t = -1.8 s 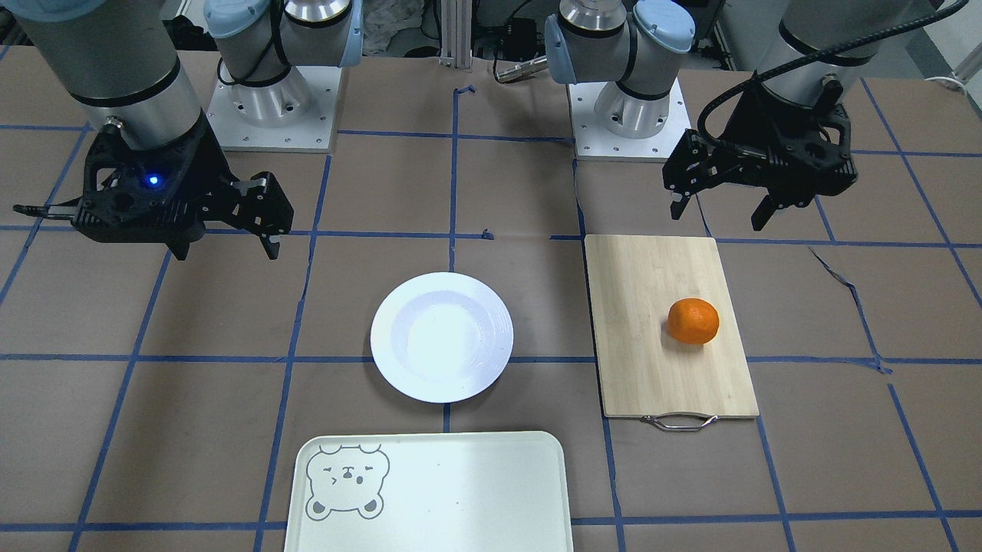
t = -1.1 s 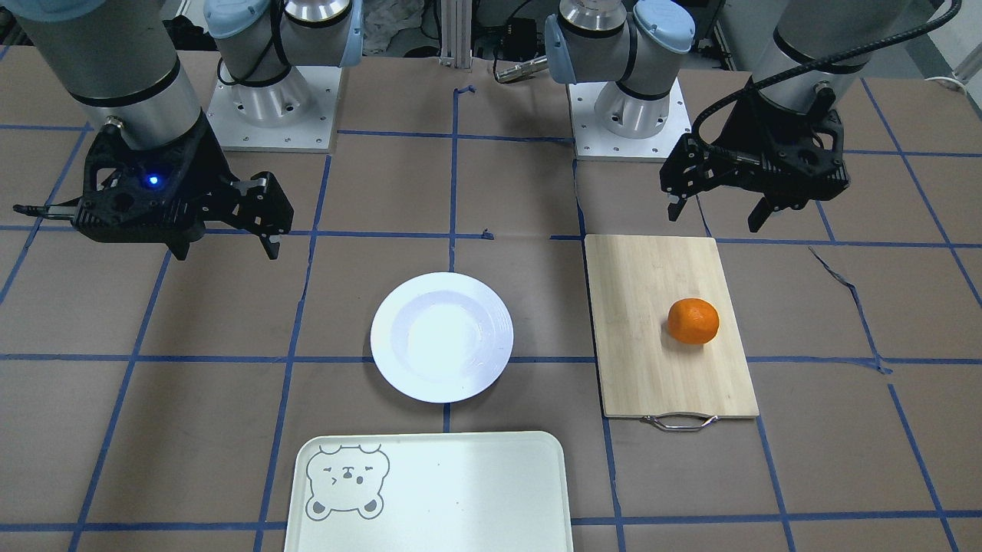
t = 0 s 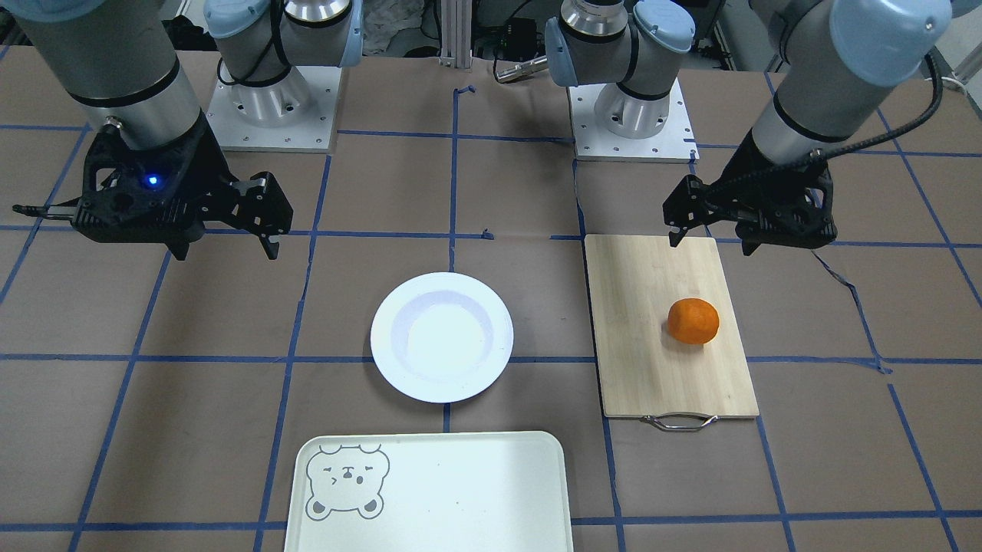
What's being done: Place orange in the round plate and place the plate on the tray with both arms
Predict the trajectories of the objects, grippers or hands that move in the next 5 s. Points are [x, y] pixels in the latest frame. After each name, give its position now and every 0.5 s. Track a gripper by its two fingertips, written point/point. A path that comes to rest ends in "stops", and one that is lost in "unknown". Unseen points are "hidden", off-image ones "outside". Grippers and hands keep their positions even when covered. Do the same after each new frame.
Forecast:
orange: [694, 320] [694, 320] [694, 320] [694, 320] [694, 320] [688, 323] [666, 332] [644, 342] [614, 348] [542, 340] [470, 332]
robot's left gripper: [742, 248]/[675, 241] [753, 264]/[695, 263] [742, 281]/[688, 281] [734, 299]/[682, 299] [727, 310]/[676, 310] [719, 319]/[672, 319] [718, 324]/[680, 324] [701, 331]/[660, 335] [634, 342]/[592, 351] [526, 348]/[483, 356] [471, 328]/[430, 337]
robot's right gripper: [272, 254]/[189, 254] [272, 254]/[190, 254] [272, 255]/[189, 256] [270, 256]/[187, 256] [268, 256]/[186, 256] [267, 261]/[184, 260] [265, 265]/[182, 265] [265, 266]/[182, 266] [267, 270]/[186, 270] [295, 303]/[222, 305] [311, 311]/[244, 314]

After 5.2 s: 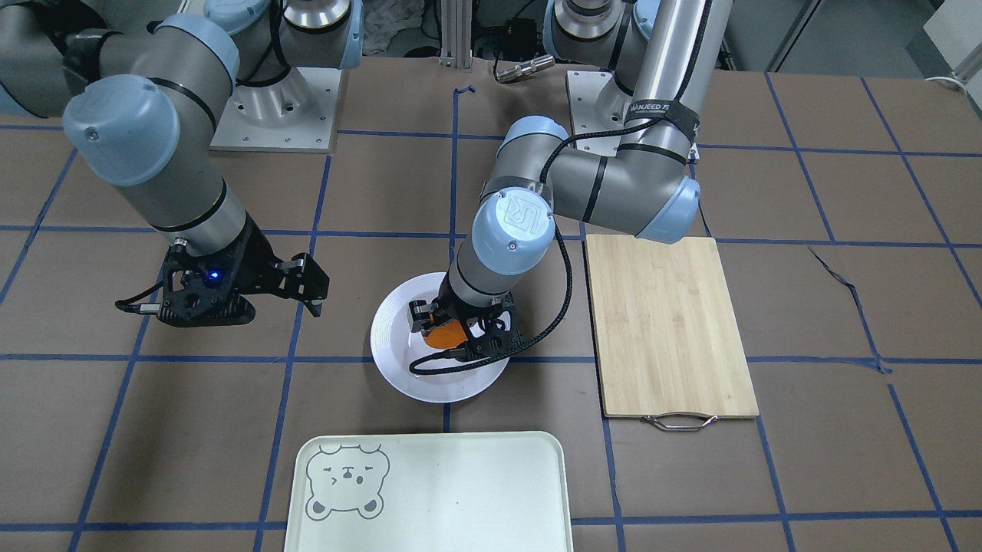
orange: [445, 330] [446, 342] [447, 346] [447, 344] [447, 343] [447, 343] [448, 346] [458, 363] [464, 405] [466, 475] [464, 498]
white round plate: [442, 336] [442, 336] [442, 336] [442, 336] [442, 336] [442, 336] [442, 337] [440, 349] [436, 394] [430, 476] [436, 488]
robot's left gripper: [468, 321]/[427, 329] [505, 325]/[450, 337] [627, 332]/[566, 343] [725, 274]/[662, 294] [742, 262]/[676, 274] [742, 244]/[673, 250] [735, 241]/[666, 245] [721, 243]/[653, 244] [720, 238]/[652, 238] [723, 235]/[655, 234] [723, 229]/[655, 227]
robot's right gripper: [316, 312]/[252, 315] [335, 311]/[275, 316] [365, 324]/[312, 328] [400, 328]/[353, 331] [412, 324]/[367, 326] [414, 325]/[375, 325] [411, 326]/[394, 326] [405, 335]/[401, 335] [389, 363]/[386, 363] [386, 467]/[383, 467] [395, 489]/[391, 488]

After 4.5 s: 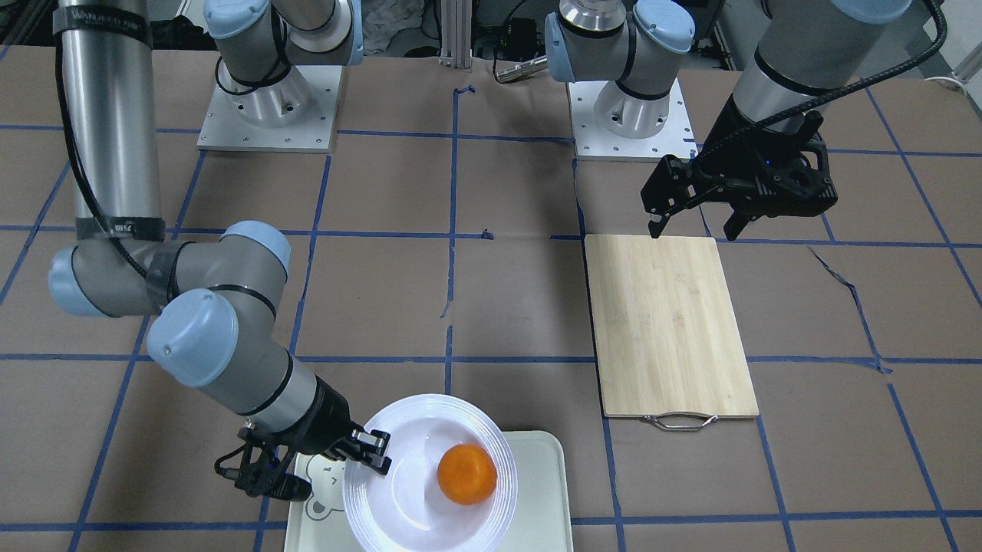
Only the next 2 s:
orange: [466, 474] [464, 497] [462, 520] [455, 529] [445, 526]
white round plate: [430, 475] [436, 487] [442, 499] stops
robot's right gripper: [386, 462]/[382, 462] [395, 489]/[392, 488] [388, 506]/[356, 496] [327, 494]/[264, 486] [281, 345]/[198, 343]

